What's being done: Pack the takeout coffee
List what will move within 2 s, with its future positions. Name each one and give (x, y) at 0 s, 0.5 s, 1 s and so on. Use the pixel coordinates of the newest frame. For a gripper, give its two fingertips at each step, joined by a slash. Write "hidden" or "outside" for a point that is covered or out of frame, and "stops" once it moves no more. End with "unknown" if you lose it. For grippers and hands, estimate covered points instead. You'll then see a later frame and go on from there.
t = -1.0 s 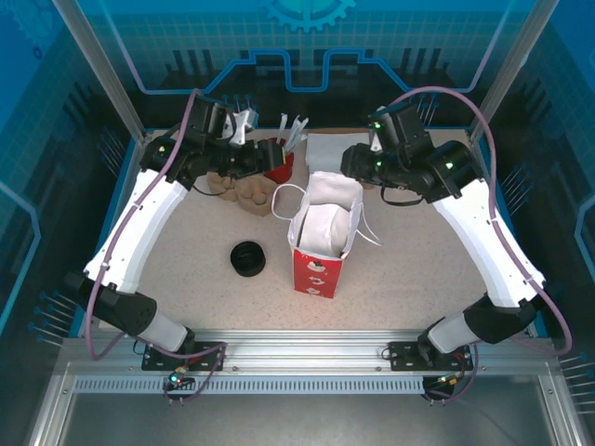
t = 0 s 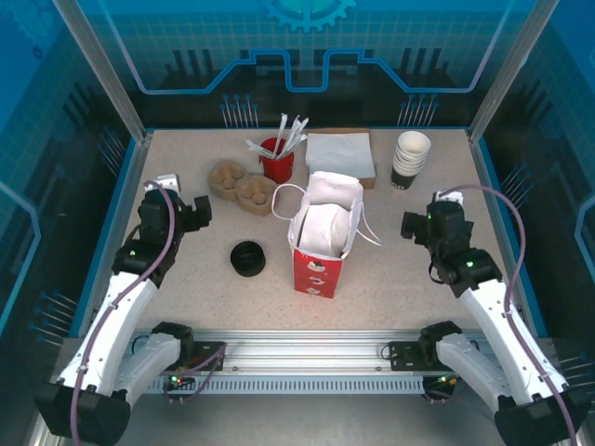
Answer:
robot's left gripper: (161, 205)/(199, 200) (158, 235)/(192, 226) (165, 232)/(197, 224) (178, 217)/(208, 211) (194, 211)/(225, 209)
robot's right gripper: (414, 216)/(453, 222) (404, 228)/(441, 227) (389, 222)/(422, 218) (380, 210)/(411, 204) (380, 211)/(410, 204)

